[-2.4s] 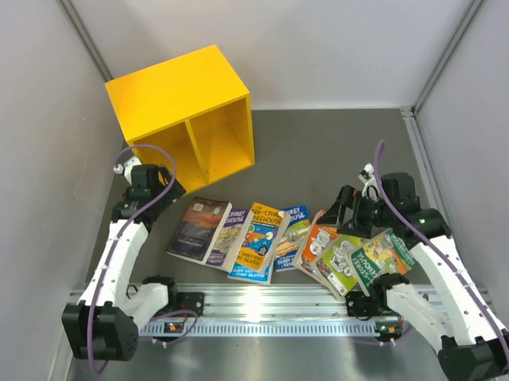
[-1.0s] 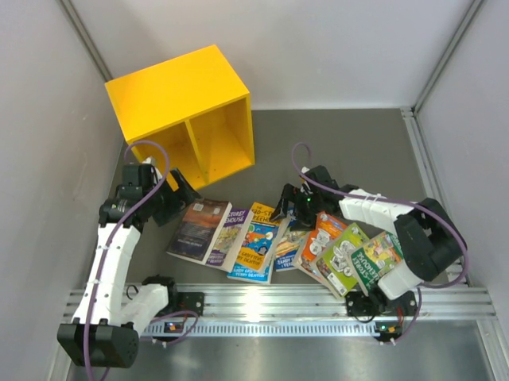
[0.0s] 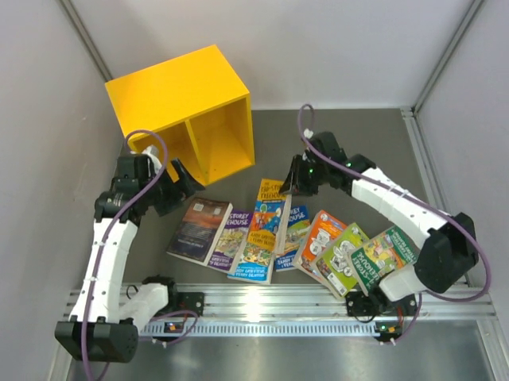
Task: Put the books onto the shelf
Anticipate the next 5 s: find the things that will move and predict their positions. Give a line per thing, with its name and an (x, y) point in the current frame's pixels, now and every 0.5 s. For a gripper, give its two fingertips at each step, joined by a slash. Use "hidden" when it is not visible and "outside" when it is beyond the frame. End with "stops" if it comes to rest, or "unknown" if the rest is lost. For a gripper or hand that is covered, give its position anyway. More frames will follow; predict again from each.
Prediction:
yellow-orange 130-Storey Treehouse book: (270, 216) (270, 196) (270, 177) (262, 142) (239, 85) (222, 64) (213, 69) (208, 72) stops
robot's left gripper: (183, 204)/(204, 189) (238, 184)/(258, 179) (259, 173)/(267, 170) (266, 147)/(269, 146) (228, 76)/(231, 72) (212, 68)/(216, 63) (199, 75)/(204, 70) (180, 84)/(206, 69) (162, 98)/(191, 85) (187, 142)/(221, 139) (201, 220)/(231, 223)
robot's right gripper: (280, 193)/(285, 194) (277, 163)/(280, 164) (292, 151)/(292, 154) (308, 124)/(301, 140) (324, 139)/(317, 154) (326, 147)/(321, 163) (321, 152)/(318, 168) (319, 159)/(318, 176) (316, 169)/(320, 184) (313, 181)/(321, 195) (314, 190)/(324, 204)

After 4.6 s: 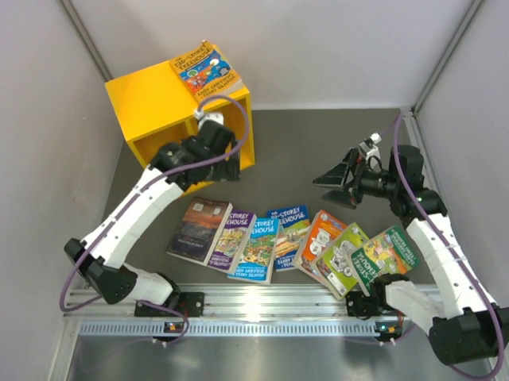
dark sunset-cover book: (200, 230) (200, 230) (200, 230) (199, 231) (198, 230) (208, 225) (227, 218) (225, 217) (224, 217) (224, 216) (228, 214)
robot's left gripper: (199, 172)/(231, 172) (202, 229)/(231, 233) (194, 238)/(221, 245) (197, 242)/(217, 248) (197, 242)/(212, 248) (222, 229)/(222, 229) (256, 203)/(256, 203) (256, 194)/(266, 196) (181, 206)/(197, 204) (185, 225)/(198, 221) (192, 226)/(202, 224)
robot's right gripper: (313, 182)/(322, 196) (314, 193)/(324, 206) (315, 201)/(325, 214) (315, 202)/(326, 216) (316, 200)/(328, 214) (316, 199)/(329, 214) (316, 200)/(329, 213) (315, 200)/(329, 213) (304, 194)/(319, 208) (259, 181)/(275, 193) (235, 184)/(253, 194)

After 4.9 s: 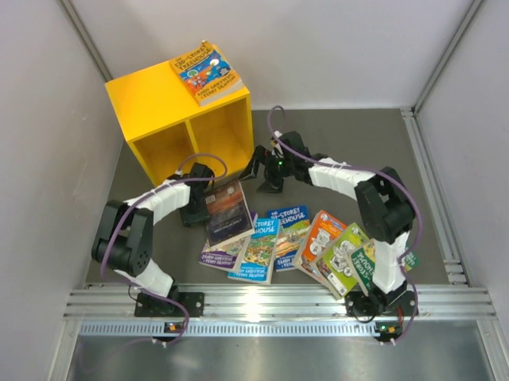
dark sunset-cover book: (227, 214) (230, 213) (236, 211) (259, 211) (280, 189) (290, 175) (291, 171) (282, 152) (240, 76) (214, 58) (206, 60)
robot's left gripper: (191, 226)/(201, 224) (195, 224)/(203, 223) (200, 222)/(206, 221) (215, 205)/(226, 204) (250, 192)/(261, 188) (259, 185)/(268, 180) (269, 182)/(272, 179) (272, 167)/(276, 165) (228, 68)/(230, 63) (198, 52)/(199, 46) (193, 63)/(194, 57)
robot's right gripper: (239, 180)/(256, 191) (232, 195)/(247, 203) (236, 196)/(241, 198) (267, 199)/(270, 200) (293, 169)/(295, 172) (304, 156)/(304, 159) (308, 158)/(307, 162) (313, 143)/(307, 160) (325, 170)/(323, 183) (322, 170)/(324, 184) (319, 170)/(322, 185)

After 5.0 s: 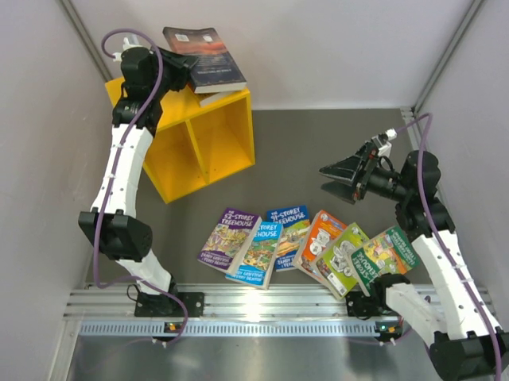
purple 52-Storey Treehouse book: (229, 240) (229, 240) (229, 240) (229, 240) (229, 240) (229, 240) (229, 240) (229, 240) (228, 237) (235, 214) (254, 192)
robot's left gripper: (192, 63)/(194, 57) (190, 64)/(192, 58) (181, 77)/(196, 53) (161, 90)/(184, 71) (171, 125)/(199, 110) (188, 212)/(213, 198) (203, 247)/(225, 232) (208, 250)/(229, 233) (214, 244)/(234, 228) (216, 195)/(237, 182) (234, 169)/(247, 163)
robot's right gripper: (319, 170)/(322, 185) (318, 170)/(321, 185) (318, 170)/(321, 185) (318, 171)/(321, 186) (316, 171)/(326, 184) (272, 199)/(292, 208) (249, 200)/(269, 206) (237, 218)/(256, 222) (245, 216)/(247, 217) (253, 189)/(255, 190) (281, 171)/(282, 172)

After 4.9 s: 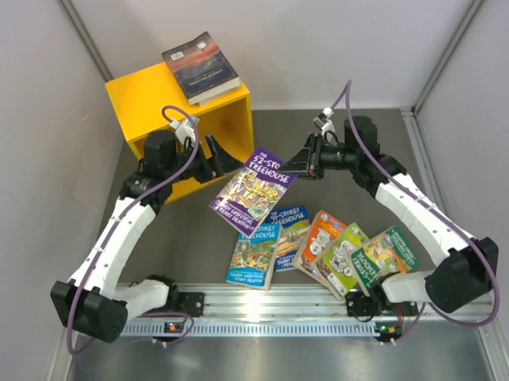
purple 52-Storey Treehouse book: (254, 192) (260, 189) (269, 187) (273, 188) (283, 148) (230, 33) (201, 30) (201, 45) (199, 54) (195, 61) (193, 64)
robot's left gripper: (228, 171)/(244, 164) (261, 181)/(269, 178) (255, 178)/(265, 178) (258, 184)/(260, 184) (268, 143)/(272, 142) (211, 35)/(214, 30) (188, 38)/(190, 32) (189, 55)/(192, 50) (185, 64)/(189, 59) (177, 72)/(187, 62) (172, 78)/(190, 65)
robot's right gripper: (279, 170)/(281, 171) (285, 164)/(286, 166) (296, 164)/(296, 166) (299, 165)/(299, 167) (315, 151)/(319, 166) (328, 156)/(334, 173) (328, 159)/(334, 176) (324, 161)/(331, 177) (323, 163)/(330, 180) stops

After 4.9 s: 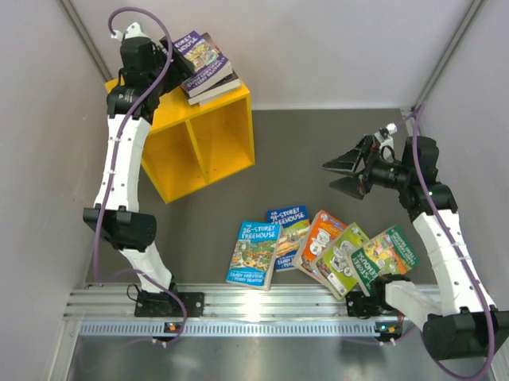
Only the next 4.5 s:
light blue 26-Storey Treehouse book: (254, 256) (254, 256) (254, 256) (254, 256) (254, 256) (255, 256) (261, 246) (270, 228) (279, 211) (278, 208)
robot's left gripper: (172, 78)/(190, 65) (158, 73)/(184, 57) (134, 74)/(162, 54) (201, 198)/(224, 185) (226, 248)/(248, 236) (233, 256)/(251, 244) (240, 256)/(254, 244) (243, 233)/(258, 221) (250, 213)/(258, 200) (269, 204)/(272, 200)
robot's right gripper: (322, 166)/(329, 183) (322, 168)/(329, 185) (324, 164)/(336, 178) (279, 209)/(300, 214) (269, 240)/(290, 249) (261, 238)/(282, 247) (265, 242)/(268, 243) (265, 228)/(269, 229) (291, 196)/(292, 198) (288, 193)/(289, 195)

